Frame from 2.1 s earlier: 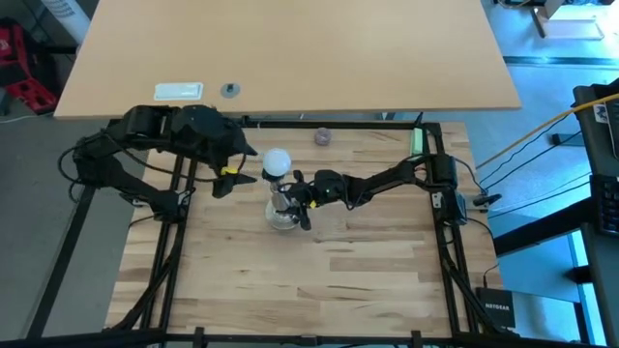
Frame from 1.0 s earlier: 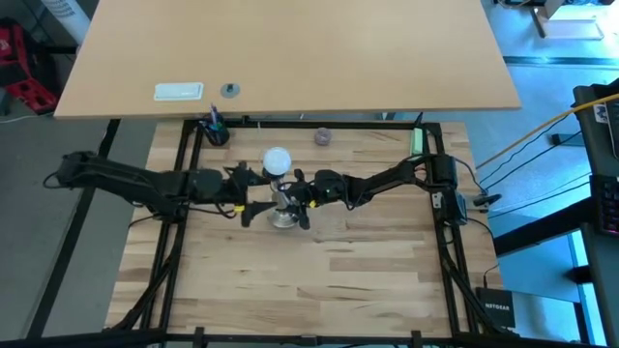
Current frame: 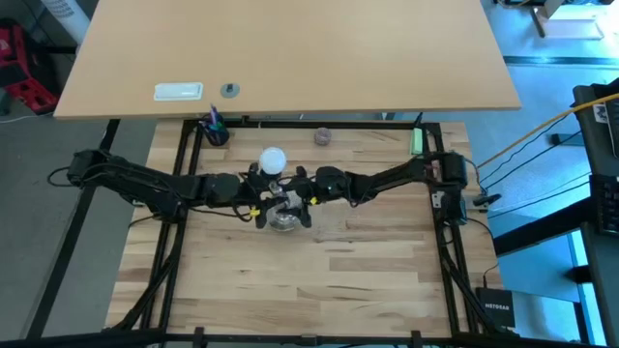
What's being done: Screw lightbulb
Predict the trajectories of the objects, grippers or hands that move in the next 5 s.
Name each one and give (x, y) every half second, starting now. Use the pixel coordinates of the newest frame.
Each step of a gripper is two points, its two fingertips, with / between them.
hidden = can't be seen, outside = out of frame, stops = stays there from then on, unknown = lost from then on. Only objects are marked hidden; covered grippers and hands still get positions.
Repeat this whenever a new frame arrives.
white light bulb: (273, 161) (276, 171) (276, 174) (276, 173) (276, 171) (274, 171) (271, 174) (271, 180) (270, 174) (275, 174) (275, 178)
silver lamp base with black socket: (280, 204) (281, 215) (281, 219) (281, 218) (281, 217) (281, 217) (280, 218) (280, 219) (281, 217) stops
robot's left gripper: (286, 190)/(288, 198) (287, 205)/(286, 213) (288, 206)/(288, 215) (288, 207)/(287, 215) (288, 207)/(287, 216) (287, 205)/(287, 213) (287, 206)/(287, 214) (287, 206)/(287, 215) (289, 201)/(290, 210) stops
robot's right gripper: (278, 210)/(278, 191) (300, 186)/(300, 162) (291, 183)/(284, 156) (283, 187)/(273, 160) (274, 177)/(269, 159) (275, 172)/(272, 154) (271, 184)/(266, 168) (269, 189)/(264, 171) (263, 184)/(268, 166) (267, 185)/(277, 169) (261, 199)/(273, 175)

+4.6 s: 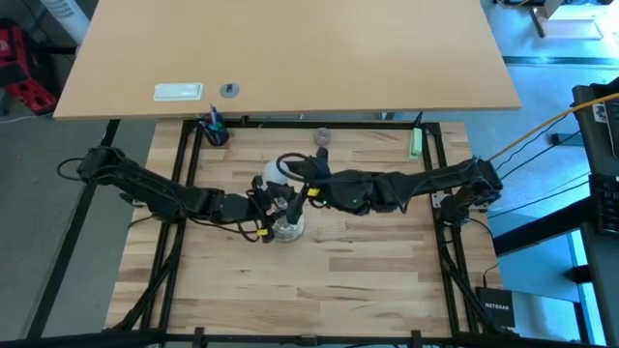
white light bulb: (276, 174) (275, 178) (275, 183) (274, 185) (274, 186) (281, 185) (291, 184) (302, 183) (313, 181) (326, 178) (335, 172)
silver lamp base with black socket: (284, 215) (284, 215) (284, 215) (285, 216) (285, 216) (287, 215) (290, 214) (294, 213) (297, 211) (300, 208) (302, 206)
robot's left gripper: (291, 199)/(293, 208) (291, 200)/(293, 209) (291, 200)/(293, 209) (291, 201)/(293, 209) (291, 201)/(293, 210) (291, 202)/(293, 210) (292, 201)/(293, 209) (297, 198)/(299, 206) (306, 195)/(309, 203) stops
robot's right gripper: (265, 187)/(275, 171) (262, 202)/(273, 177) (271, 199)/(281, 174) (285, 196)/(294, 171) (314, 178)/(322, 152) (313, 169)/(325, 140) (323, 171)/(335, 145) (326, 183)/(336, 157) (340, 192)/(348, 169) (338, 200)/(343, 177) (338, 202)/(343, 178)

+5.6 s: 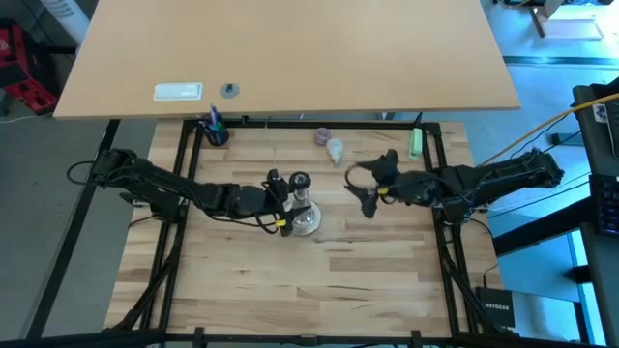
white light bulb: (335, 151) hidden hidden hidden (350, 160) (344, 196) (327, 217) (309, 215) (293, 211) (291, 210) (288, 204)
robot's left gripper: (306, 189)/(311, 205) (291, 188)/(298, 207) (288, 190)/(295, 209) (289, 190)/(296, 208) (286, 192)/(292, 211) (275, 191)/(279, 211) (280, 178)/(280, 200) (293, 189)/(292, 217) (297, 191)/(295, 218) (298, 193)/(296, 219) (293, 192)/(291, 210)
robot's right gripper: (344, 183)/(356, 163) (336, 162)/(351, 151) (329, 165)/(344, 156) (333, 165)/(339, 162) (352, 169)/(356, 166) (356, 210)/(357, 205) (330, 233)/(330, 226) (305, 222)/(305, 215) (297, 226)/(297, 219) (295, 225)/(295, 218) (303, 226)/(303, 207)

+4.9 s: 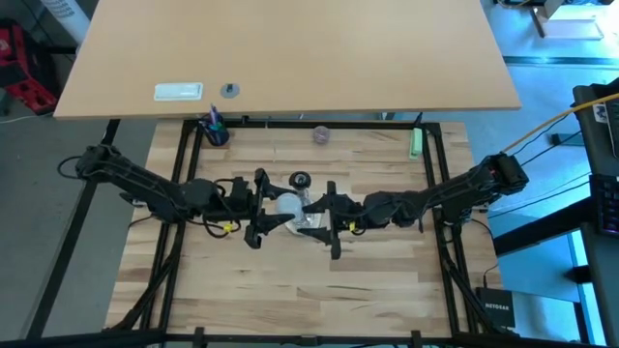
white light bulb: (290, 208) (282, 188) (276, 169) (284, 158) (301, 161) (299, 164) stops
robot's left gripper: (297, 195)/(295, 214) (289, 176)/(291, 196) (280, 154)/(285, 173) (281, 141)/(295, 154) (298, 148)/(314, 159) (294, 145)/(310, 156) (292, 148)/(307, 159) (299, 152)/(314, 163) (295, 157)/(311, 167) stops
robot's right gripper: (297, 228)/(297, 211) (333, 213)/(332, 192) (331, 203)/(332, 186) (327, 206)/(327, 188) (324, 214)/(322, 196) (325, 217)/(322, 200) (325, 217)/(322, 200) (325, 217)/(322, 200) (329, 215)/(327, 197) (316, 222)/(313, 205) (298, 220)/(297, 203)

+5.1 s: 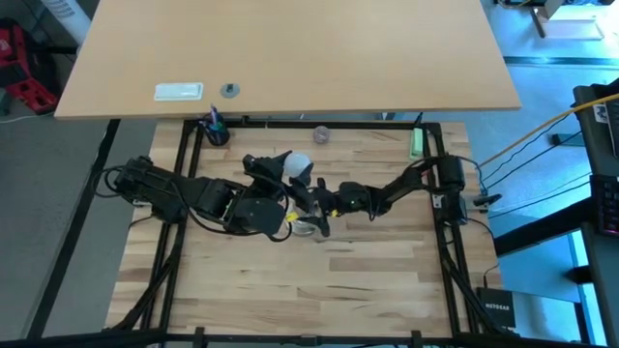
white light bulb: (297, 166) (299, 166) (301, 166) (317, 189) (322, 189) (327, 189) (324, 183) (315, 154) (315, 125) (315, 126) (313, 135)
silver lamp base with black socket: (302, 208) (307, 212) (312, 217) (326, 236) (324, 233) (321, 231) (318, 221) (316, 194) (316, 172) (316, 174) (316, 184)
robot's left gripper: (295, 157)/(312, 167) (294, 156)/(312, 167) (303, 156)/(317, 171) (331, 177)/(333, 200) (333, 202)/(318, 223) (342, 177)/(330, 205) (315, 163)/(309, 195) (285, 142)/(298, 170) (297, 124)/(320, 148) (301, 109)/(326, 129) (310, 123)/(322, 136)
robot's right gripper: (297, 218)/(296, 202) (296, 211)/(296, 202) (309, 227)/(306, 218) (323, 247)/(318, 237) (327, 260)/(322, 250) (315, 240)/(312, 229) (313, 231)/(312, 219) (310, 191)/(314, 181) (312, 176)/(317, 168) (312, 177)/(317, 168) (311, 185)/(314, 175)

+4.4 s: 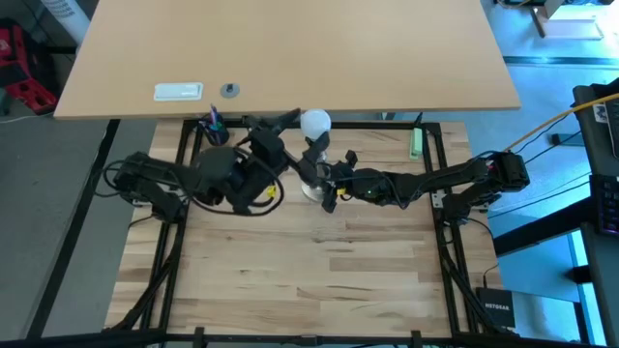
white light bulb: (315, 125) (313, 134) (316, 159) (322, 194) (324, 197) (322, 178) (320, 159) (317, 133) (313, 133) (315, 152) (320, 180)
silver lamp base with black socket: (316, 172) (316, 182) (321, 206) (328, 240) (329, 242) (326, 224) (322, 206) (322, 181) (322, 178) (324, 195) (328, 224)
robot's left gripper: (300, 111)/(326, 131) (309, 118)/(323, 131) (316, 149)/(324, 165) (335, 188)/(331, 207) (335, 189)/(327, 212) (329, 168)/(318, 205) (323, 148)/(315, 186) (290, 138)/(306, 169) (295, 121)/(323, 142) (304, 119)/(326, 137) (311, 142)/(326, 160)
robot's right gripper: (312, 177)/(317, 168) (311, 180)/(315, 171) (314, 227)/(312, 216) (329, 264)/(322, 254) (321, 249)/(318, 238) (317, 233)/(316, 221) (316, 217)/(316, 206) (316, 184)/(319, 175) (317, 183)/(320, 173) (317, 183)/(320, 173) (315, 210)/(314, 199)

